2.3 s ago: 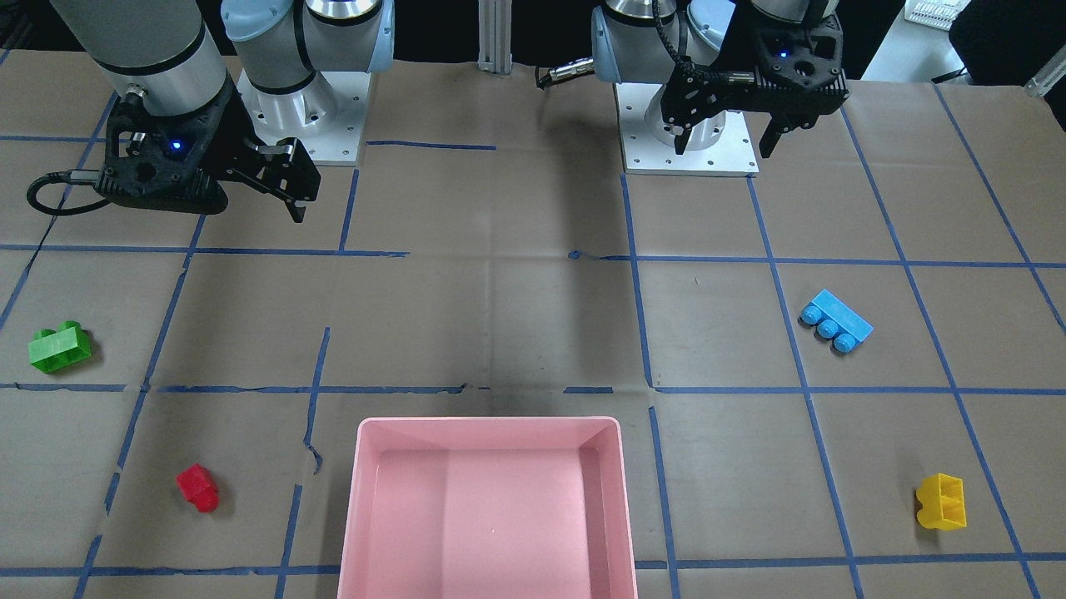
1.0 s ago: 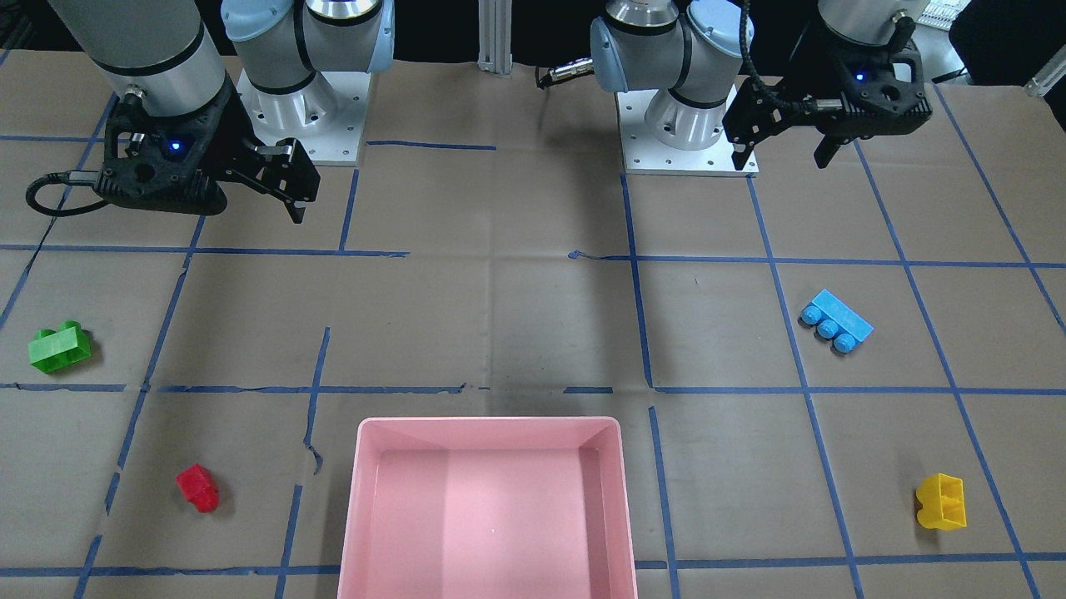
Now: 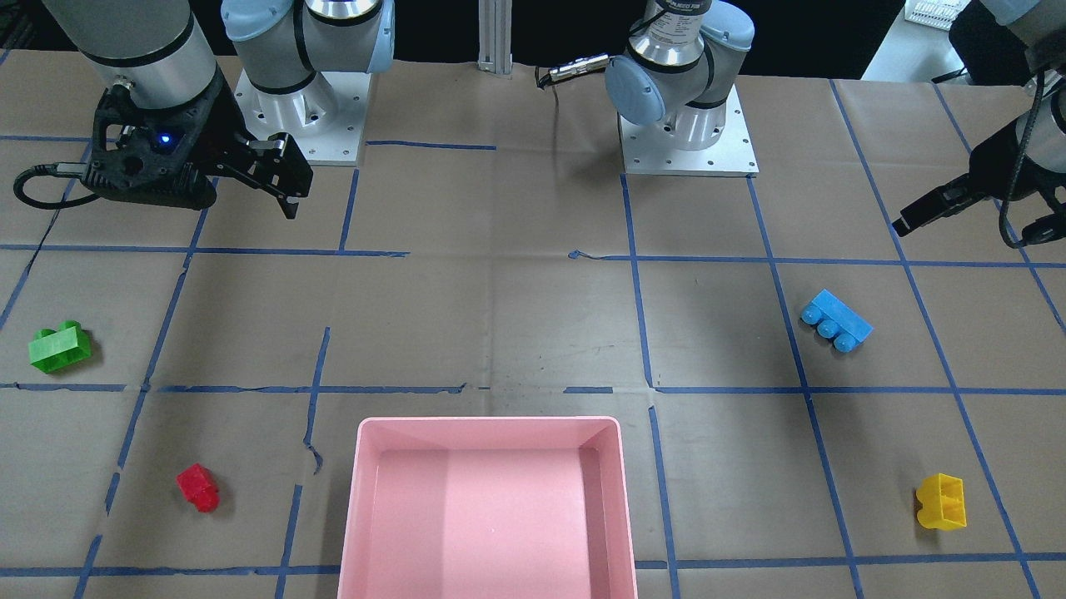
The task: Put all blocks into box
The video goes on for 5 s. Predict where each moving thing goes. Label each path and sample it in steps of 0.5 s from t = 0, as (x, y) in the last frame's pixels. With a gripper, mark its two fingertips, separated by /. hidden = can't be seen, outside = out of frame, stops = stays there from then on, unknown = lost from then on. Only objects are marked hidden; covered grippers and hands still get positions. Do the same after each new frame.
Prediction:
green block: (60, 346) (60, 346) (60, 346) (60, 346) (60, 346) (60, 346) (56, 347) (44, 349) (33, 351) (29, 344) (41, 318)
blue block: (836, 321) (836, 321) (836, 321) (836, 321) (837, 321) (846, 319) (845, 327) (816, 355) (787, 382) (743, 416) (667, 462)
robot's left gripper: (944, 214)/(895, 234) (898, 268)/(855, 287) (867, 309)/(829, 325) (862, 316)/(825, 333) (857, 317)/(821, 333) (848, 321)/(822, 332) (839, 328)/(832, 330) (839, 335)/(830, 337) (804, 354)/(794, 354) (712, 402)/(700, 402) (624, 449)/(612, 447)
robot's right gripper: (292, 216)/(207, 207) (216, 224)/(126, 226) (72, 231)/outside outside (45, 314)/outside (75, 333)/(8, 357) (85, 331)/(21, 356) (94, 327)/(33, 353) (82, 335)/(36, 353) (39, 337)/outside (52, 306)/outside

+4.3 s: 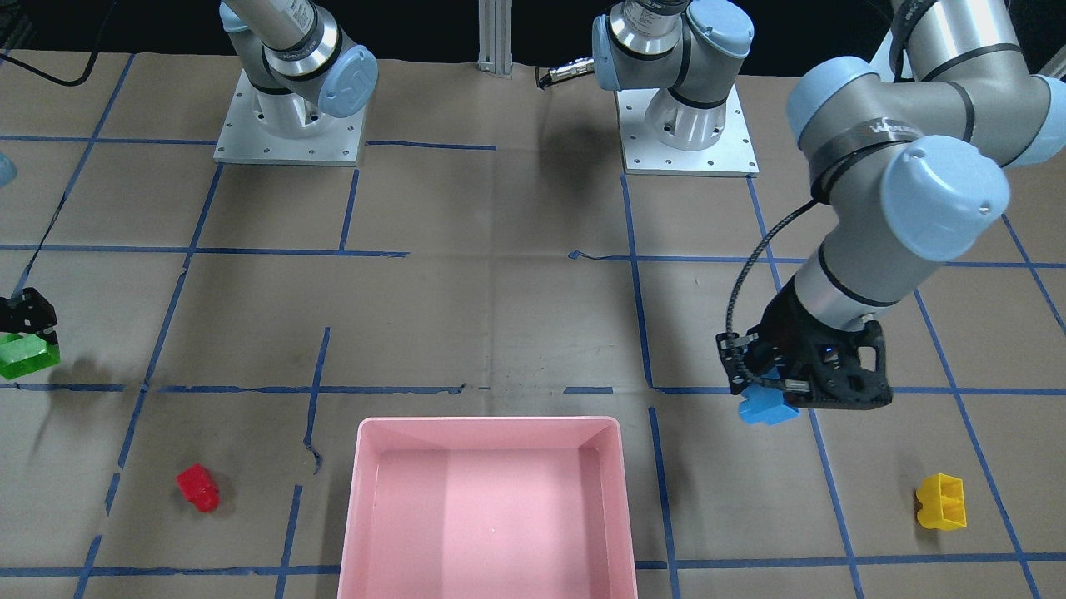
green block: (25, 353) (37, 327) (49, 300) (81, 290) (155, 310) (266, 377) (376, 445) (429, 468) (445, 469) stops
blue block: (768, 401) (692, 447) (617, 493) (567, 522) stops
yellow block: (941, 501) (941, 501) (941, 501) (941, 501) (941, 501) (941, 501) (941, 501) (941, 501) (941, 501) (941, 501) (912, 497)
robot's left gripper: (746, 387)/(735, 387) (655, 429)/(642, 428) (577, 483)/(564, 481) (585, 488)/(545, 481) (731, 460)/(655, 461) (892, 405)/(824, 411) (979, 413)/(914, 406) (994, 459)/(930, 447) (978, 494)/(914, 480) (964, 509)/(912, 497) (948, 507)/(921, 501)
robot's right gripper: (54, 340)/(4, 358) (40, 319)/outside (82, 283)/(21, 291) (101, 275)/(41, 280) (196, 304)/(136, 306) (348, 378)/(288, 375) (427, 447)/(373, 446) (453, 454)/(380, 454) (436, 424)/(359, 422) (321, 405)/(238, 413) (253, 447)/(177, 473)

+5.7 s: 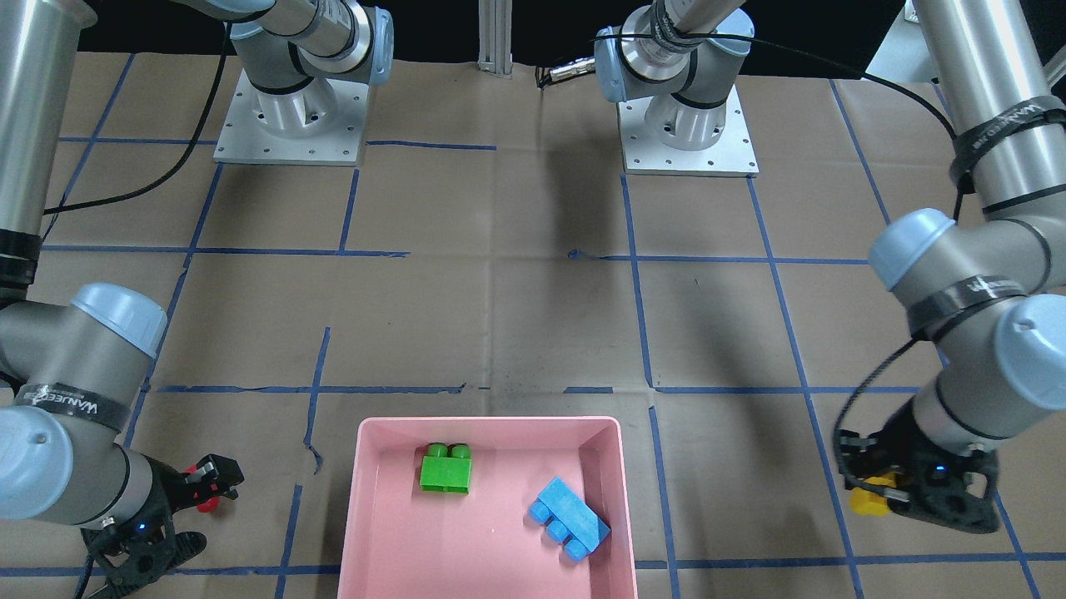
red block: (198, 488) (199, 488) (201, 488) (199, 488) (187, 490) (208, 490) (324, 477) (396, 488) (422, 514) (398, 545) (390, 556)
yellow block: (873, 491) (741, 507) (609, 523) (516, 539) (506, 549) stops
robot's left gripper: (877, 491)/(848, 484) (682, 496)/(654, 485) (561, 504)/(537, 489) (574, 494)/(518, 460) (656, 404)/(584, 372) (749, 276)/(666, 264) (781, 219)/(697, 214) (783, 212)/(700, 209) (782, 210)/(699, 206) stops
robot's right gripper: (234, 491)/(165, 531) (237, 479)/(173, 515) (230, 488)/(178, 516) (224, 496)/(182, 519) (210, 503)/(189, 514) (194, 506)/(168, 514) (311, 488)/(284, 490) (433, 482)/(409, 481) (461, 481)/(396, 476) (421, 399)/(337, 394) (330, 277)/(243, 277)

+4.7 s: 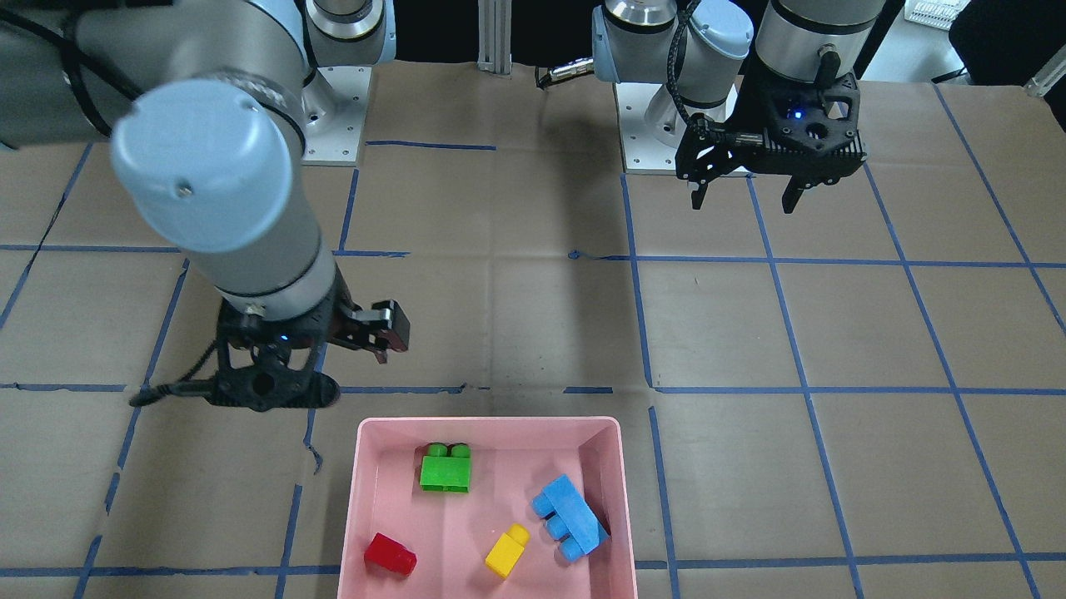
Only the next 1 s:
robot's right gripper: (386, 357)/(300, 355) (315, 244)/(231, 243) (306, 212)/(223, 209)

